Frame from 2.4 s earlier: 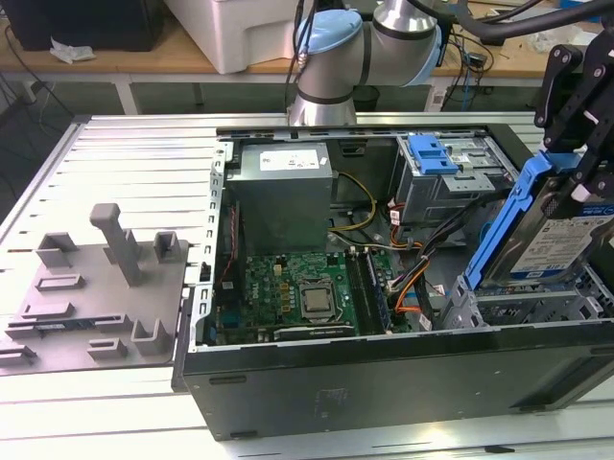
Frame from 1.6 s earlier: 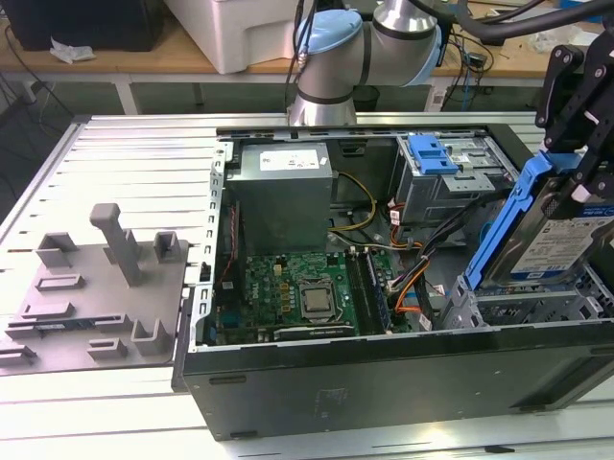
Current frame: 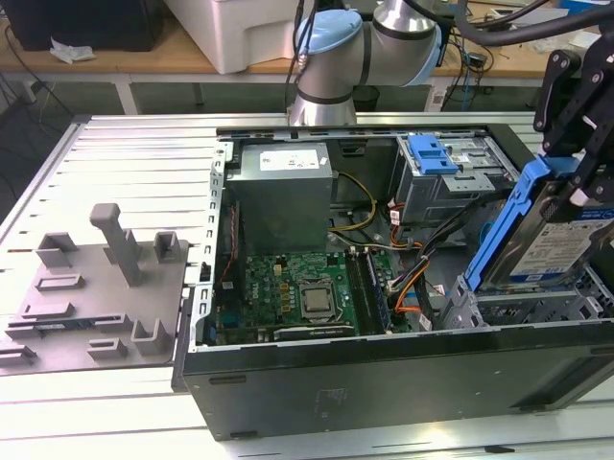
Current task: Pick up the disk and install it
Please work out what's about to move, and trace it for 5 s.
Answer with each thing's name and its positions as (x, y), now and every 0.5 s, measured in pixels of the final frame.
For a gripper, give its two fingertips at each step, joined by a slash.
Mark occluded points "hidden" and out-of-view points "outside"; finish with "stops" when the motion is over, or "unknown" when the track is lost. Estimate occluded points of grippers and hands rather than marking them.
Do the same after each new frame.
hard disk in blue caddy: (550, 227) (550, 227) (549, 229) (548, 230) (547, 232) (546, 234) (545, 236) (544, 237) (543, 239) (542, 241) (540, 244)
gripper: (538, 192)/(556, 215) (538, 193)/(555, 216) (537, 194)/(554, 217) (536, 196)/(553, 219) (535, 197)/(552, 221) (534, 199)/(551, 222) (533, 200)/(550, 224) (532, 202)/(549, 226) (531, 204)/(547, 228) (530, 207)/(546, 230) (528, 209)/(544, 232)

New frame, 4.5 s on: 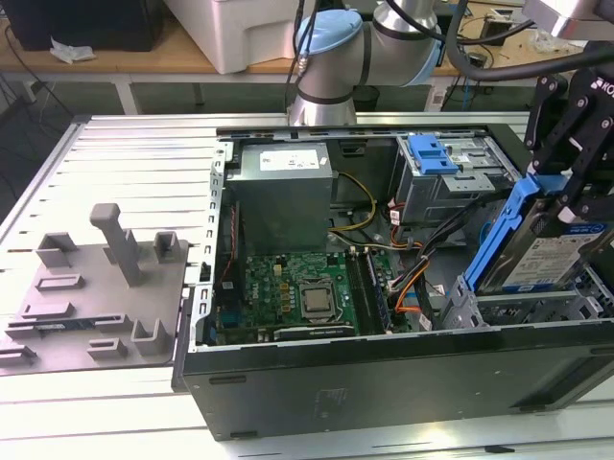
hard disk in blue caddy: (542, 241) (540, 244) (539, 246) (537, 249) (536, 251) (535, 252) (534, 253) (525, 268) (512, 292) (498, 316) (495, 321)
gripper: (530, 207)/(546, 230) (528, 209)/(544, 232) (527, 211)/(543, 235) (525, 214)/(541, 237) (523, 217)/(539, 240) (522, 219)/(538, 242) (521, 220)/(537, 243) stops

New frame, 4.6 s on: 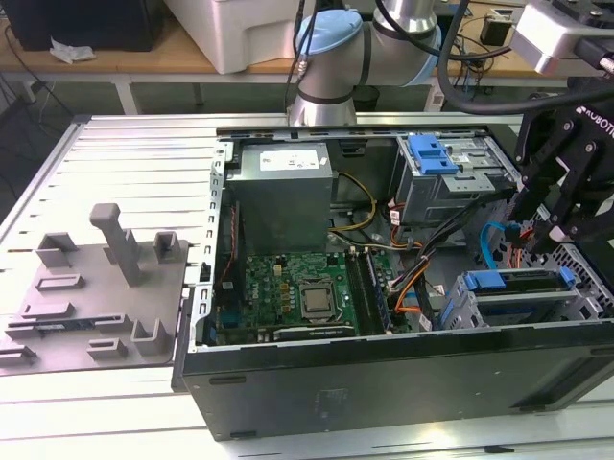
gripper: (519, 218)/(539, 247) (519, 218)/(539, 247) (519, 218)/(539, 247) (519, 218)/(538, 247) (512, 207)/(531, 235) (520, 200)/(539, 225) (549, 203)/(572, 227) (559, 206)/(580, 230) (563, 206)/(584, 230) (558, 198)/(578, 221) (563, 193)/(582, 215)

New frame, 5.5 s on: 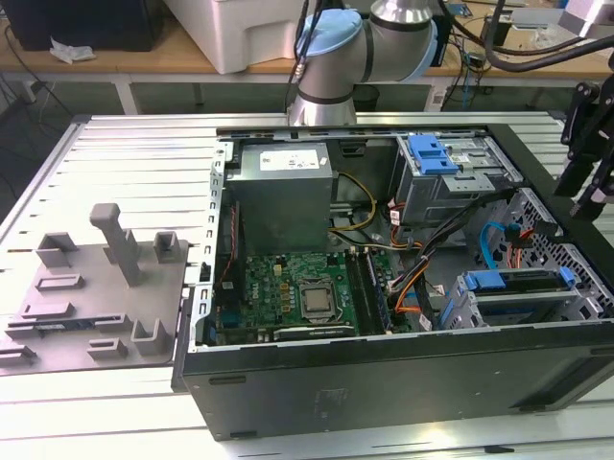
gripper: (565, 193)/(582, 215) (565, 195)/(581, 216) (568, 200)/(586, 219) (559, 191)/(576, 208) (556, 193)/(571, 210) (553, 197)/(566, 213) (548, 201)/(559, 216) (546, 202)/(558, 215) (543, 206)/(554, 219) (542, 208)/(549, 217) (541, 210)/(547, 217)

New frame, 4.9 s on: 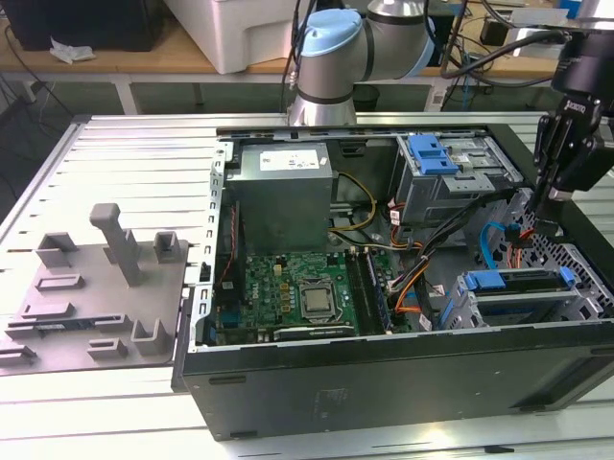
gripper: (541, 209)/(547, 217) (540, 207)/(546, 214) (541, 207)/(547, 213) (542, 206)/(549, 213) (547, 212)/(553, 219) (546, 215)/(552, 222) (544, 220)/(551, 227) stops

